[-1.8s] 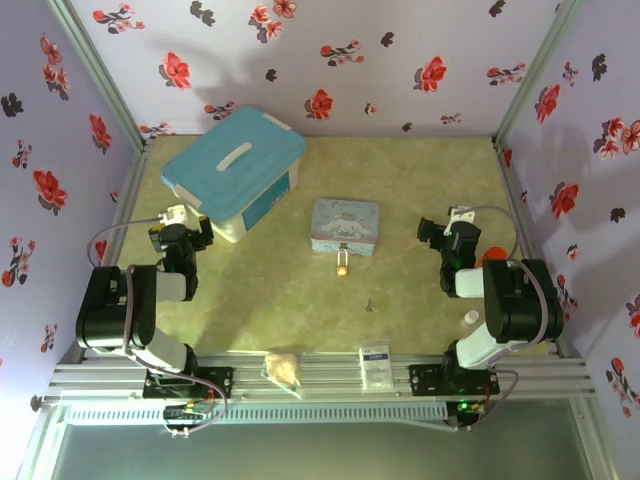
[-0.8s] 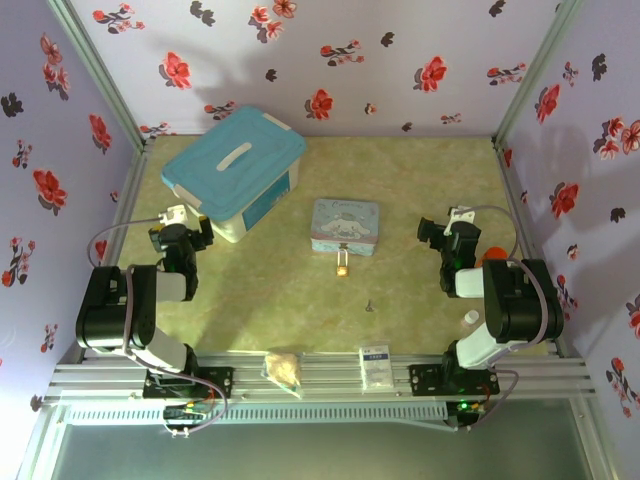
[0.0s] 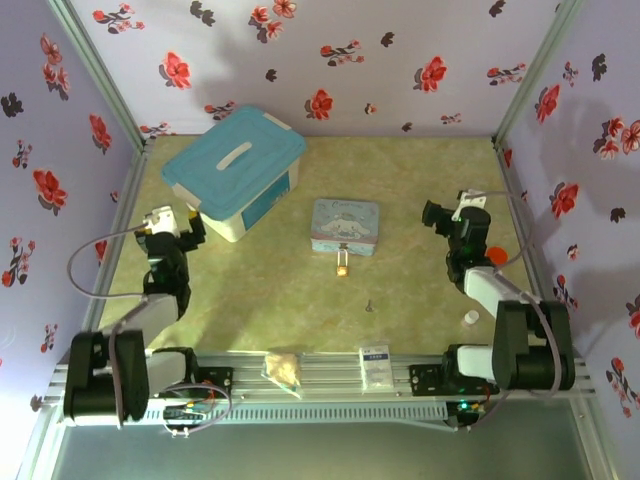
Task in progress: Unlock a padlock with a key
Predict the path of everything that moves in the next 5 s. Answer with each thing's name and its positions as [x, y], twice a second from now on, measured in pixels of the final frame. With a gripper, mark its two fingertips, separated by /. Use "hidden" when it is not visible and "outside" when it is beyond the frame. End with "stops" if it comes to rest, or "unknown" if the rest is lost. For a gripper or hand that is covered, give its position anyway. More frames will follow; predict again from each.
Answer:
small metal key: [369, 306] [369, 306] [369, 306] hidden hidden hidden hidden hidden hidden [324, 257] [323, 246]
robot's left gripper: [151, 221]/[188, 211] [172, 220]/[203, 207] [268, 245]/[298, 253] [292, 259]/[321, 268] [294, 261]/[323, 270] [303, 260]/[331, 268] [335, 267]/[347, 277] [342, 275]/[347, 281] [339, 272]/[339, 272] [324, 239]/[324, 239] [324, 231]/[324, 231]
robot's right gripper: [437, 203]/[471, 211] [409, 216]/[439, 224] [375, 277]/[398, 277] [365, 307]/[382, 304] [367, 305]/[370, 304] [370, 304]/[371, 304] [352, 297]/[352, 297] [341, 287]/[341, 287] [336, 285]/[354, 276] [337, 250]/[350, 242] [322, 249]/[326, 243]

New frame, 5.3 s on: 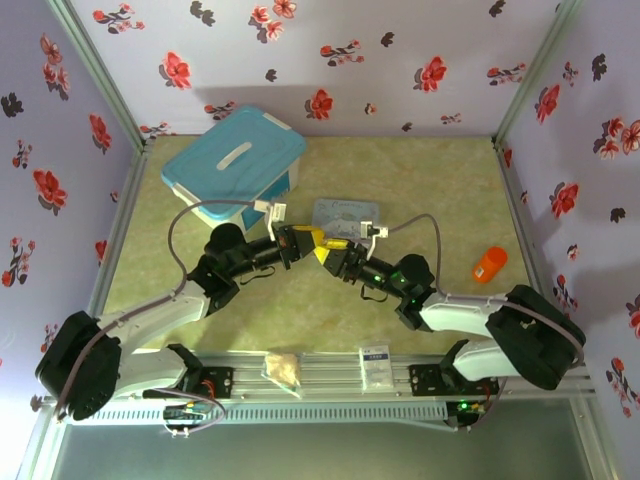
small metal key: hidden [318, 242] [317, 243] [318, 243] hidden hidden [340, 246] [368, 256] [381, 270] [380, 284] [365, 285]
robot's left gripper: [323, 230]/[323, 230] [318, 231]/[318, 231] [317, 231]/[317, 231] [318, 230]/[318, 230] [317, 233]/[317, 233] [313, 231]/[318, 234] [287, 216]/[312, 218] [319, 258]/[340, 260] [337, 262]/[356, 265] [343, 266]/[350, 266] [345, 266]/[348, 266]
robot's right gripper: [317, 246]/[319, 242] [320, 243]/[320, 242] [321, 244]/[322, 242] [321, 243]/[322, 242] [320, 243]/[320, 242] [318, 244]/[318, 243] [337, 246]/[337, 246] [377, 260]/[377, 260] [389, 276]/[390, 276] [386, 284]/[386, 284] [369, 287]/[369, 287]

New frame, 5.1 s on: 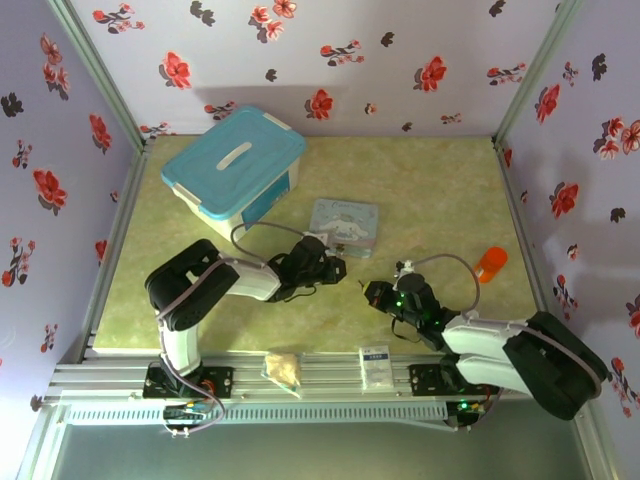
small metal key: [361, 285] [352, 279] [346, 276] [346, 276] [347, 273] [347, 270] [346, 268] [345, 267] [344, 266] [345, 265] [346, 271]
robot's left gripper: [343, 266]/[346, 266] [342, 261]/[344, 259] [343, 259]/[344, 258] stops
robot's right gripper: [367, 286]/[367, 286] [354, 284]/[354, 284] [350, 278]/[351, 278] [351, 279]/[351, 279] [351, 276]/[351, 277] [350, 271]/[350, 271] [353, 267]/[353, 267] [350, 268]/[350, 268] [348, 266]/[348, 267] [350, 266]/[350, 266] [348, 271]/[348, 271]

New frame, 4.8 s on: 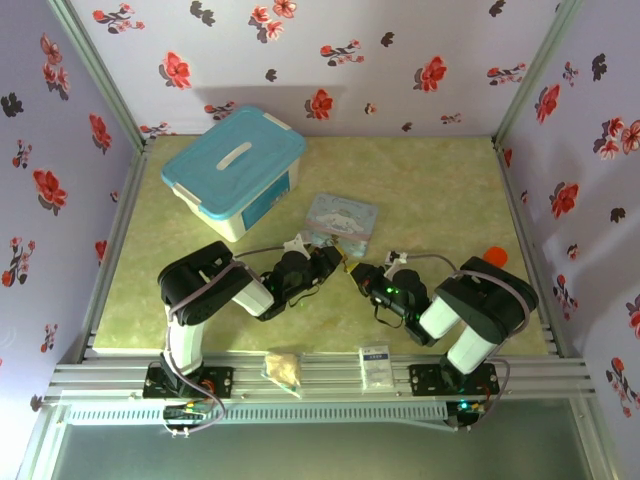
small metal key: [346, 266] [346, 280] [346, 288] [338, 285] [341, 274] [340, 278] [340, 275] hidden [340, 238] hidden hidden
brass padlock: [338, 251] [337, 260] [337, 264] [339, 265] [339, 265] [339, 265] hidden [339, 265] stops
robot's left gripper: [343, 252]/[344, 250] [343, 263]/[344, 262] [338, 269]/[344, 266] [319, 272]/[331, 268] [327, 256]/[336, 254] [338, 263]/[346, 262] [348, 260]/[348, 260] [342, 249]/[342, 249] [337, 224]/[337, 224] [337, 216]/[337, 216] [339, 214]/[339, 214]
robot's right gripper: [350, 266]/[350, 267] [350, 282]/[350, 282] [350, 290]/[350, 290] [341, 283]/[342, 283] [346, 274]/[346, 274] [344, 275]/[344, 275] [343, 272]/[343, 272] [349, 256]/[362, 257] [343, 238]/[347, 234] [336, 240]/[337, 236] [336, 236]/[336, 235]

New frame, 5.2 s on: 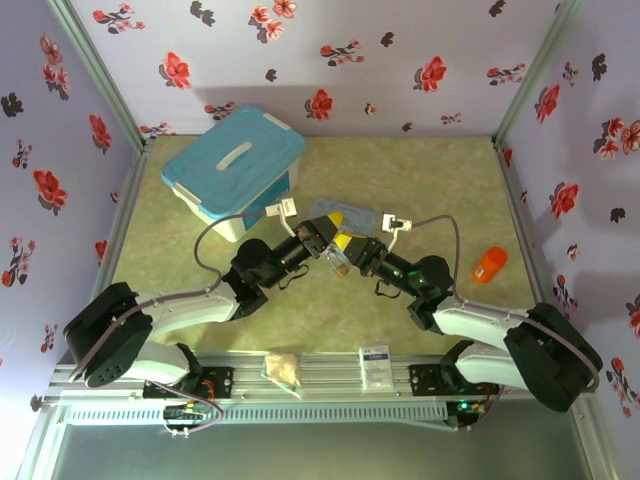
small metal key: hidden [340, 240] [356, 248] [362, 255] [365, 261] [367, 271] [363, 273] [356, 274] [352, 273] [351, 270] [350, 267]
robot's left gripper: [340, 213]/[340, 213] [322, 213]/[330, 210] [316, 245]/[331, 242] [326, 268]/[344, 267] [341, 262]/[353, 261] [350, 263]/[352, 263] [349, 267]/[351, 266] [348, 261]/[350, 260] [346, 259]/[348, 257] stops
robot's right gripper: [337, 235]/[337, 234] [341, 239]/[341, 239] [360, 255]/[360, 255] [367, 262]/[367, 262] [369, 267]/[369, 267] [374, 278]/[374, 278] [364, 285]/[364, 285] [360, 287]/[360, 287] [354, 279]/[355, 279] [351, 274]/[351, 274] [353, 271]/[353, 271]

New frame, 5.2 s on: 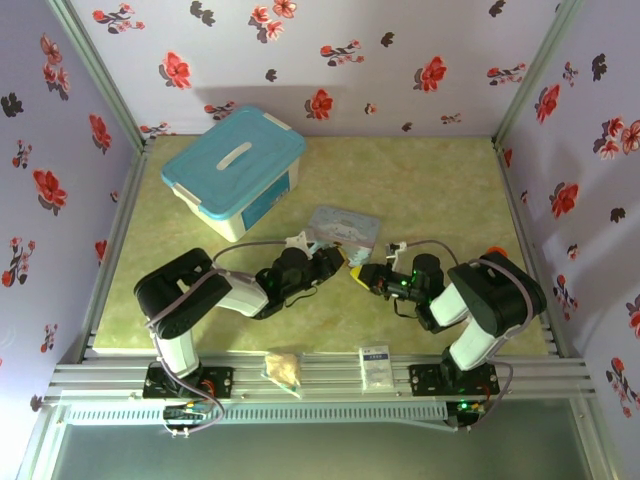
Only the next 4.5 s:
small metal key: [350, 266] [349, 262] [348, 259] [346, 265] [345, 280] [346, 286] [347, 290] hidden hidden [339, 292]
brass padlock: [342, 254] [343, 252] [342, 249] [338, 254] [336, 268] [337, 274] [337, 277] [332, 278] stops
robot's left gripper: [345, 255]/[346, 253] [347, 253]/[349, 251] [346, 250]/[348, 248] [343, 256]/[344, 255] [341, 271]/[343, 269] [343, 275]/[345, 274] stops
robot's right gripper: [352, 271]/[352, 271] [351, 265]/[351, 266] [350, 262]/[350, 262] [346, 268]/[346, 269] [349, 271]/[353, 277] [366, 261]/[378, 265] [354, 290]/[366, 284] [340, 296]/[350, 288] [342, 291]/[346, 287] [339, 293]/[341, 291]

